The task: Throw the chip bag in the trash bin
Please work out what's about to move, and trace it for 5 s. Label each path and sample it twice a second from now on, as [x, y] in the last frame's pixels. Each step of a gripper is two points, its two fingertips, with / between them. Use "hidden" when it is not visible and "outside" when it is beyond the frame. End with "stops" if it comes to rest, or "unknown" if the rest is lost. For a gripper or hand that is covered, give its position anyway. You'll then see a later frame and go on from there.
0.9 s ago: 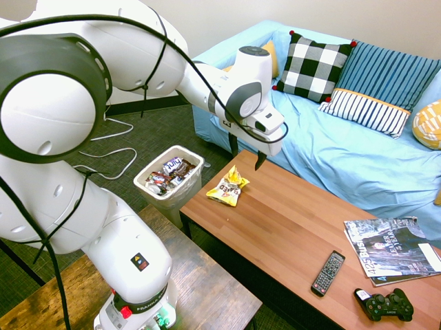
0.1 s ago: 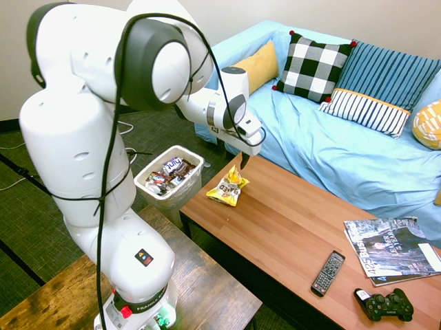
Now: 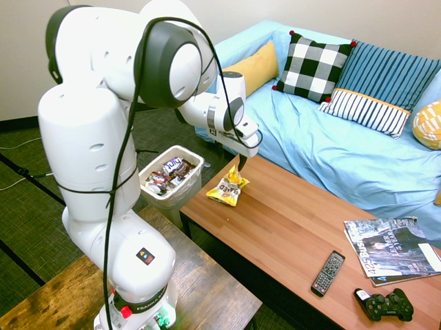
yellow chip bag: [228, 187] [228, 187] [228, 187] [228, 187] [229, 187] [234, 188] [232, 186] [211, 162] [187, 149] [172, 149] [172, 151]
gripper: [241, 168]/[224, 158] [232, 174]/[216, 166] [233, 183]/[218, 175] [234, 186]/[220, 178] [233, 187]/[221, 180] [232, 186]/[225, 182] [230, 185]/[230, 185] [217, 159]/[217, 159] [178, 145]/[178, 145] [165, 149]/[165, 149] [165, 149]/[165, 149]

